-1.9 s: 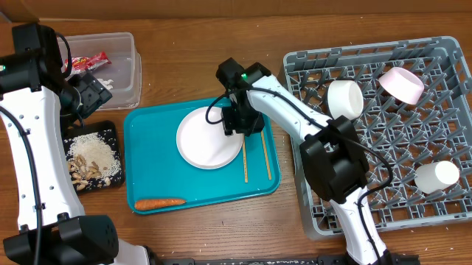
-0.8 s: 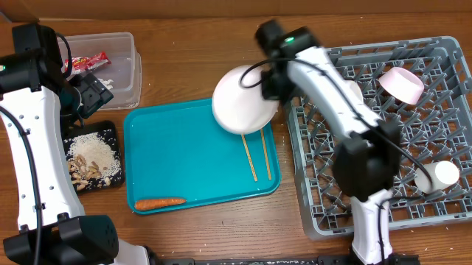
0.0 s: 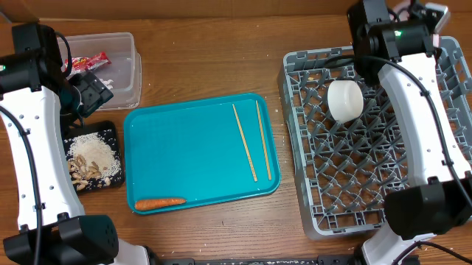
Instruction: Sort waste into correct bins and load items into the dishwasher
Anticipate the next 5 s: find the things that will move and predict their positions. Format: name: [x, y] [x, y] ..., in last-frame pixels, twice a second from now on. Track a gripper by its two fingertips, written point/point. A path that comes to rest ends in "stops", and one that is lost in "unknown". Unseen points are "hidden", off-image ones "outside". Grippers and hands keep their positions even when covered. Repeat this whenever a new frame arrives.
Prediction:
pale pink plate: [414, 28] [400, 82] [393, 83] [390, 84] stops
wooden chopstick: [245, 143] [245, 143] [245, 143] [245, 143] [245, 143] [245, 143] [245, 143] [278, 127] [305, 119] [311, 143] [313, 154]
robot's right gripper: [436, 67]/[437, 67] [416, 99]/[416, 100] [370, 99]/[386, 104] [302, 78]/[342, 85] [251, 126]/[279, 122] [233, 152]/[253, 146] [245, 153]/[253, 151] [251, 144]/[252, 144] [311, 126]/[311, 126] [314, 150]/[314, 150] [300, 130]/[317, 128]

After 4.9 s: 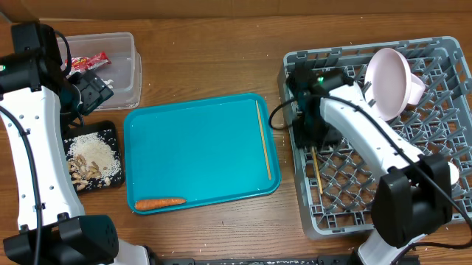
wooden chopstick: [263, 140] [263, 140] [263, 140] [264, 137] [265, 127] [317, 121] [305, 135] stops
robot's left gripper: [72, 128]/[105, 99] [72, 128]/[105, 99] [72, 128]/[105, 99] [72, 128]/[105, 99] [72, 128]/[105, 99] [72, 128]/[105, 99] [72, 129]/[105, 100] [97, 133]/[134, 109] [133, 185]/[170, 165] [141, 197]/[170, 167] [151, 209]/[176, 180]
robot's right gripper: [305, 147]/[322, 145] [263, 107]/[282, 104] [250, 145]/[268, 141] [260, 151]/[262, 150] [270, 132]/[270, 132] [319, 130]/[319, 130] [312, 139]/[320, 138] [350, 108]/[377, 115] [374, 118]/[405, 131] stops

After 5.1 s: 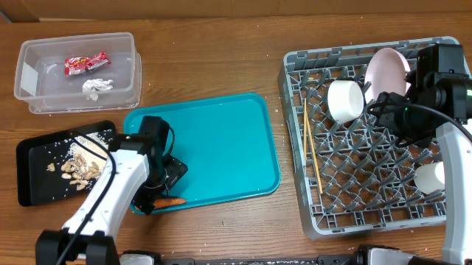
orange carrot: [159, 203] [159, 200] [158, 198] [157, 195] [155, 187] [149, 168] hidden [72, 157] stops
robot's left gripper: [152, 208]/[176, 179] [153, 207]/[176, 180] [149, 204]/[172, 177] [153, 203]/[171, 180] [159, 194]/[165, 186] [158, 187]/[161, 184] [119, 151]/[123, 147] [76, 161]/[78, 157] [77, 166]/[85, 154] [66, 147]/[80, 129] [132, 138]/[165, 129]
robot's right gripper: [371, 120]/[402, 133] [371, 121]/[403, 133] [371, 121]/[403, 134] [371, 121]/[403, 134] [371, 122]/[403, 134] [371, 122]/[403, 134] [371, 121]/[403, 134] [371, 122]/[403, 134] [371, 122]/[403, 134] [364, 107]/[404, 123] [340, 123]/[376, 133]

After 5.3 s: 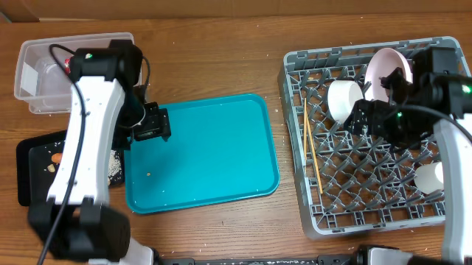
robot's left gripper: [132, 149]/[167, 140] [113, 164]/[156, 151] [113, 186]/[154, 170] [113, 187]/[154, 170] [114, 187]/[154, 170] [114, 187]/[154, 170] [114, 187]/[154, 171] [114, 187]/[154, 171] [114, 187]/[154, 171] [107, 190]/[149, 173] [117, 159]/[157, 153]
robot's right gripper: [346, 128]/[384, 137] [366, 170]/[412, 173] [363, 186]/[409, 189] [363, 174]/[410, 174] [360, 176]/[408, 167] [339, 148]/[381, 140] [333, 153]/[372, 145] stops

